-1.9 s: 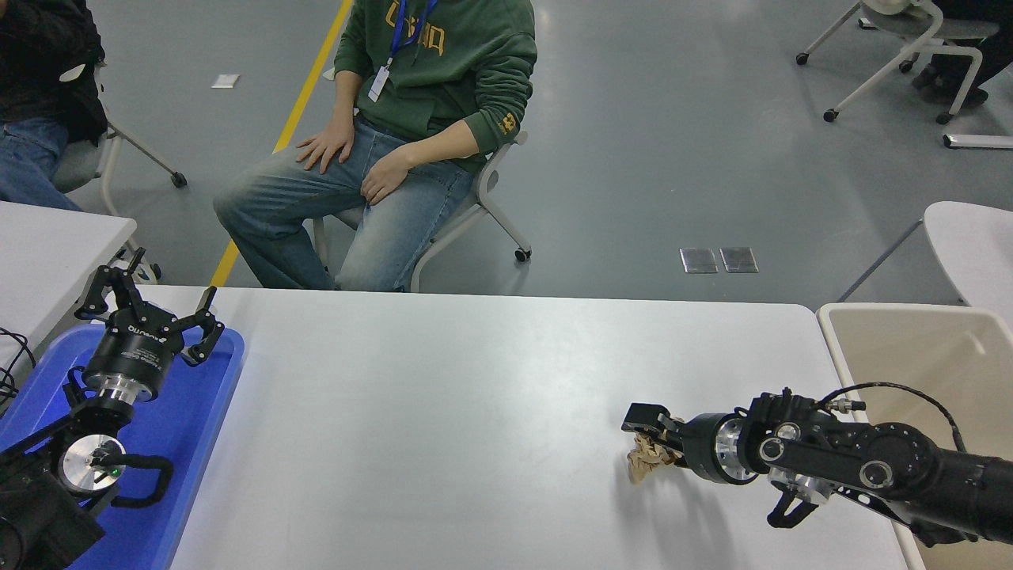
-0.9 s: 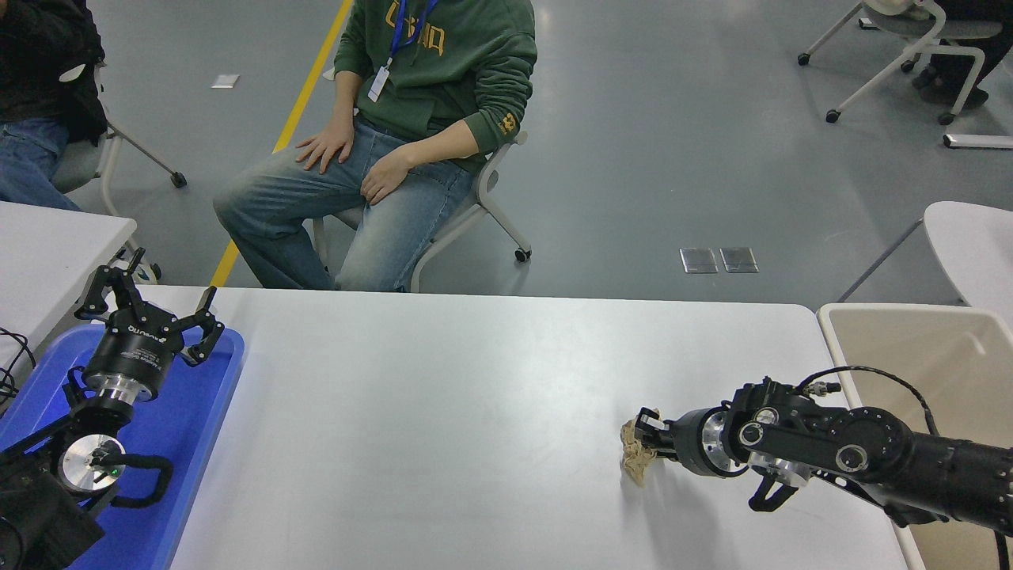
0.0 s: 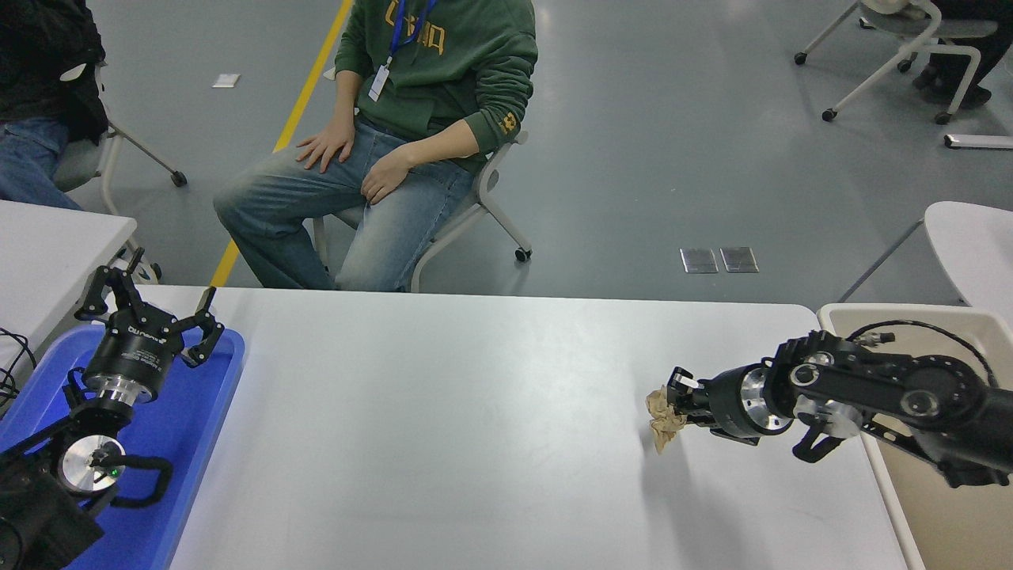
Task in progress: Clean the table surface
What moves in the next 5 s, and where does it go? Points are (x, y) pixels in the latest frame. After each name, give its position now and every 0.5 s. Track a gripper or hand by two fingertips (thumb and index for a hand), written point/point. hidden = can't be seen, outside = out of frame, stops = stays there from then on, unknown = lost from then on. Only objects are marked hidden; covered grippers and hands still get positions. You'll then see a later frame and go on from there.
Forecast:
crumpled brown paper: (665, 418) (768, 340) (856, 300) (882, 296) (932, 325) (954, 370) (961, 409) (953, 425) (952, 427) (945, 429) hidden
robot's right gripper: (667, 410)/(667, 410) (767, 336)/(767, 336) (864, 295)/(864, 295) (890, 294)/(890, 294) (938, 318)/(938, 318) (967, 359)/(967, 359) (983, 393)/(983, 393) (975, 410)/(975, 410) (950, 387)/(1003, 438) (951, 380)/(1001, 437) (950, 367)/(985, 428)

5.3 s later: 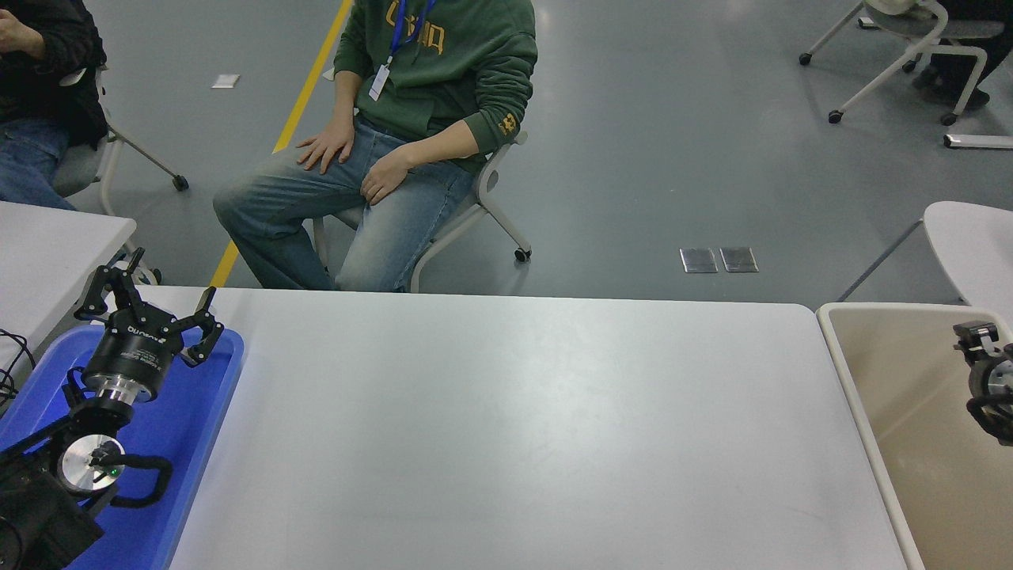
human hand (green hoodie) on the left: (342, 160)/(321, 173) (342, 160)/(322, 173) (342, 160)/(323, 173) (342, 160)/(323, 173) (342, 160)/(322, 173) (342, 160)/(321, 173) (342, 160)/(321, 173) (340, 161)/(321, 173) (321, 169)/(299, 177) outside outside
human hand (green hoodie) on the right: (364, 184)/(362, 198) (365, 184)/(363, 198) (366, 184)/(364, 198) (366, 184)/(364, 198) (364, 184)/(363, 198) (353, 126)/(344, 139) outside outside (339, 207)/(329, 230) (337, 211)/(326, 231) (336, 218)/(323, 237)
robot's right gripper: (965, 344)/(989, 407) (920, 262)/(914, 325) (823, 210)/(802, 273) (739, 225)/(713, 284) (703, 211)/(669, 268) (691, 201)/(651, 256) (695, 213)/(654, 267) (706, 224)/(665, 277) (715, 221)/(673, 274) stops

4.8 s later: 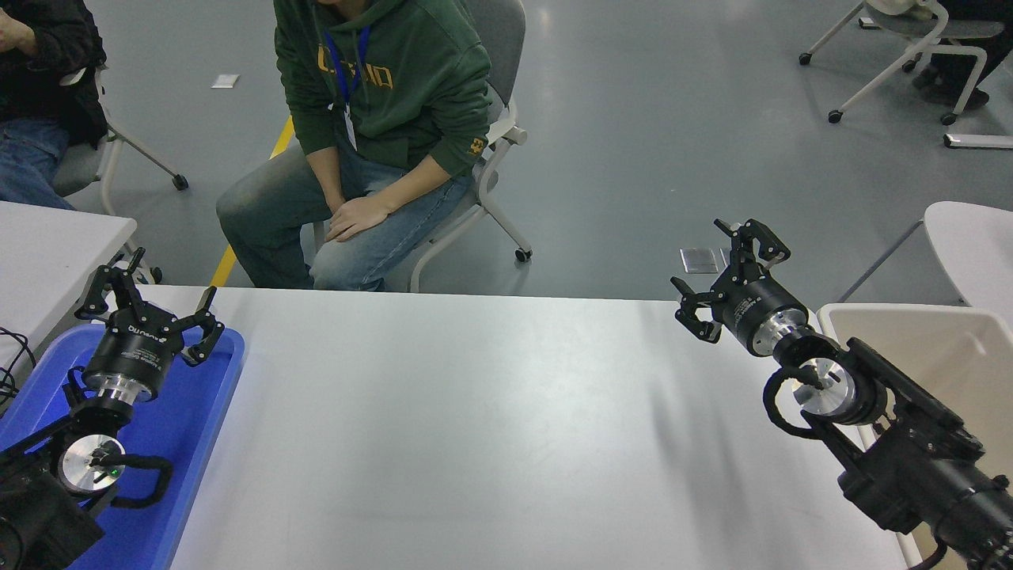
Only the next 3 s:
human hand (green hoodie) on the left: outside outside outside outside (567, 252)/(559, 258) (625, 271)/(614, 277) (630, 277)/(619, 283)
human hand (green hoodie) on the right: (336, 214)/(324, 233) (336, 226)/(321, 245) (402, 230)/(386, 247) (500, 233)/(483, 252) (573, 238)/(559, 256) (874, 220)/(875, 249) (945, 268)/(948, 297)

